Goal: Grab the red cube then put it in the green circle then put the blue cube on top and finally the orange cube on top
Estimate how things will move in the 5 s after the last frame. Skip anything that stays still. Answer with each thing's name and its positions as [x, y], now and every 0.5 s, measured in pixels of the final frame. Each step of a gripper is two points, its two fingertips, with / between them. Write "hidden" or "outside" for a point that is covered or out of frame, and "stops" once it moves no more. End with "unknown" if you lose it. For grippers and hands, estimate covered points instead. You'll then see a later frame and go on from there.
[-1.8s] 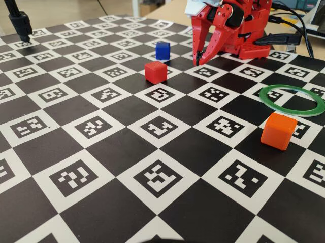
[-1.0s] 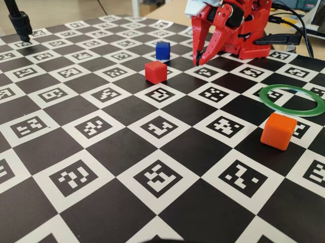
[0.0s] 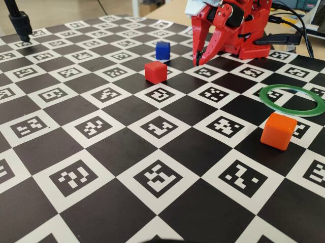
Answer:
red robot gripper: [200, 64]/[196, 65] [201, 65]/[196, 66] [202, 65]/[197, 66] [200, 48]/[196, 50] [196, 20]/[195, 21] outside [124, 17]/[159, 19] [127, 37]/[165, 37] [132, 63]/[169, 59] [134, 74]/[170, 68] [134, 79]/[170, 72]

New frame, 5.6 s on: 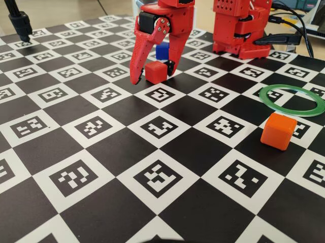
red cube: [156, 72] [158, 72] [159, 71] [159, 70] [160, 42] [185, 10] [230, 6] [274, 1] [289, 22] [296, 49] [299, 69]
red robot gripper: [135, 84]/[170, 75] [143, 83]/[169, 75] [151, 83]/[169, 75] [152, 83]/[169, 73] [152, 54]/[170, 47] [177, 22]/[196, 15] [224, 17]/[239, 11] [271, 11]/[283, 6] [287, 33]/[296, 27] [294, 62]/[301, 54] [298, 83]/[303, 73]

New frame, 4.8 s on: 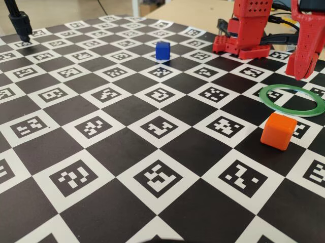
red cube: [300, 66] [298, 73] [297, 81] [296, 85] [295, 87] [295, 89] stops
red robot gripper: [299, 80]/[304, 70] [296, 87]/[302, 77] [294, 94]/[301, 83] [293, 98]/[300, 87] [293, 100]/[299, 89] [293, 102]/[299, 91] [293, 104]/[300, 93] stops

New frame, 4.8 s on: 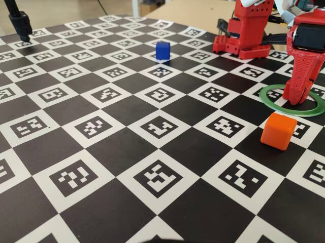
red robot gripper: [294, 105]/[301, 94] [292, 105]/[299, 94] [290, 106]/[298, 95] [289, 108]/[300, 94] [287, 106]/[301, 90] [286, 95]/[302, 80] [266, 71]/[283, 58] [206, 35]/[231, 25] [169, 14]/[199, 8] outside [145, 15]/[178, 11]

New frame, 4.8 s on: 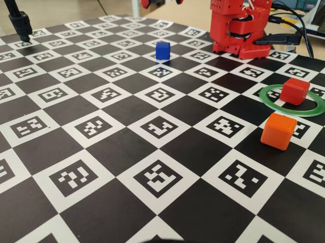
red robot gripper: [146, 8]/[179, 4] [144, 26]/[177, 22] [144, 42]/[175, 38] [144, 52]/[173, 48] [146, 57]/[173, 51] [148, 58]/[173, 52] [152, 59]/[172, 52] [155, 60]/[171, 52] [158, 62]/[169, 51] [161, 63]/[167, 51] [162, 62]/[166, 51]

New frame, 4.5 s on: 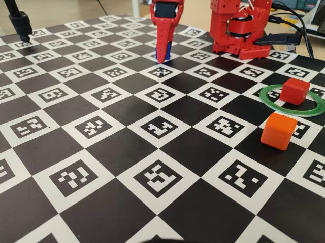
blue cube: [163, 51] [163, 51] [163, 51] [163, 47] [162, 27] [182, 18] [208, 13] [245, 14] [291, 28] [304, 49] [306, 58]
red robot gripper: [161, 63]/[167, 51] [162, 62]/[166, 51] [163, 61]/[166, 51] [163, 56]/[165, 47] [160, 36]/[164, 28] [178, 29]/[186, 20] [200, 24]/[214, 15] [236, 26]/[251, 16] [284, 41]/[295, 30] [298, 63]/[306, 51] [301, 72]/[308, 59]

